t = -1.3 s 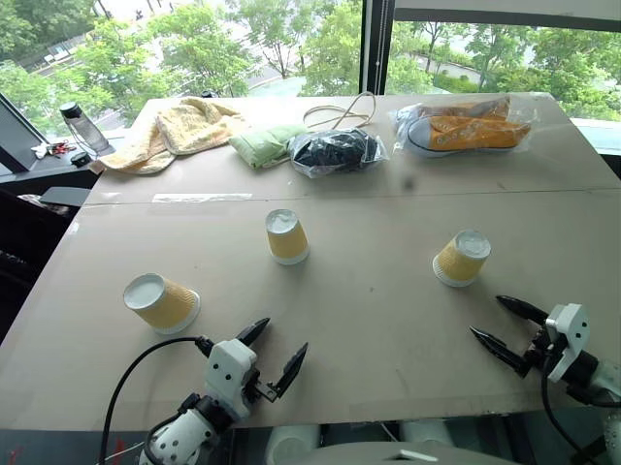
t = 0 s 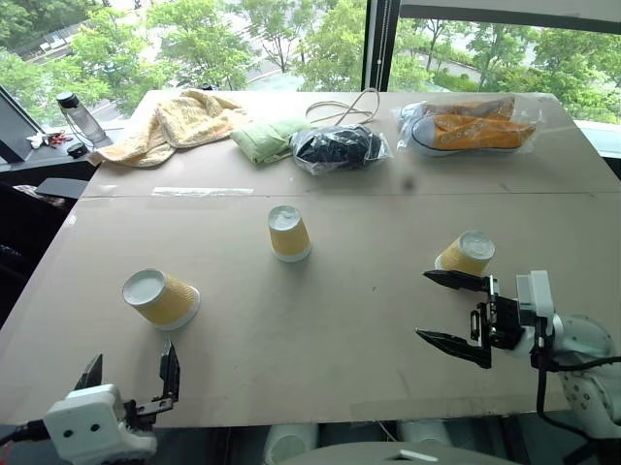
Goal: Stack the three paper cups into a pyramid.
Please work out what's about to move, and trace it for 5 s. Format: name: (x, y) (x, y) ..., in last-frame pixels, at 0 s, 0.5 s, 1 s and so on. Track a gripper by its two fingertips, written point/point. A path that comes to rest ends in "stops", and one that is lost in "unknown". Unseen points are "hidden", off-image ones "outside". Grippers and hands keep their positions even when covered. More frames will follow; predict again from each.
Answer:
yellow paper cup: (161, 300) (160, 298) (159, 296) (181, 294) (274, 290) (368, 286) (388, 278) stops
yellow paper cup: (287, 234) (287, 234) (287, 234) (289, 234) (295, 231) (302, 228) (306, 227) stops
left gripper: (102, 353)/(170, 339) (105, 325)/(164, 314) (118, 295)/(165, 287) (152, 273)/(190, 272) (260, 264)/(290, 278) (368, 254)/(390, 284) (367, 235)/(385, 272) (323, 214)/(341, 258) (285, 189)/(324, 207) (293, 196)/(329, 212) (298, 200)/(328, 215)
right gripper: (415, 329)/(422, 273) (406, 321)/(413, 263) (402, 318)/(410, 260) (404, 317)/(413, 260) (419, 317)/(434, 264) (434, 318)/(456, 269) (437, 316)/(460, 268) (439, 314)/(459, 264) (434, 301)/(456, 251) stops

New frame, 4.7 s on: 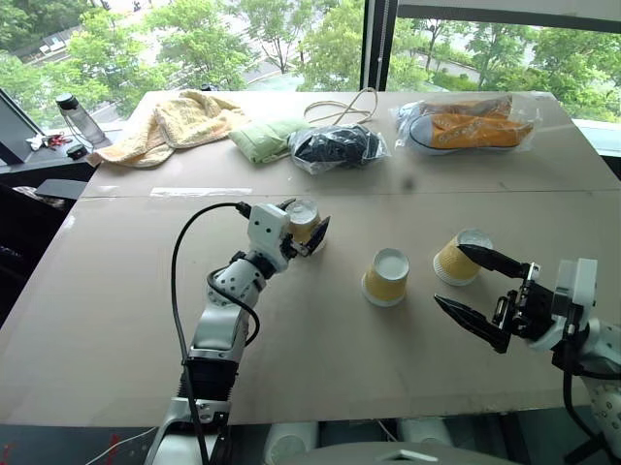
yellow paper cup: (308, 227) (309, 229) (339, 271) (342, 274) stops
yellow paper cup: (462, 258) (462, 258) (462, 258) (462, 258) (462, 258) (462, 258) (462, 258) (461, 257) (452, 252) (422, 251) (392, 250)
left gripper: (296, 199)/(330, 216) (299, 201)/(327, 214) (342, 241)/(362, 266) (350, 240)/(372, 275) (350, 234)/(372, 279) (334, 238)/(346, 292) (328, 215)/(339, 272) (320, 185)/(339, 239) (309, 193)/(328, 247) (297, 208)/(315, 264) (286, 223)/(302, 282)
right gripper: (433, 295)/(457, 246) (434, 297)/(457, 247) (437, 312)/(458, 263) (437, 310)/(459, 261) (441, 300)/(467, 254) (461, 261)/(499, 233) (461, 252)/(499, 233) (449, 249)/(485, 229) (442, 244)/(471, 227) (412, 246)/(433, 221) (382, 248)/(394, 214)

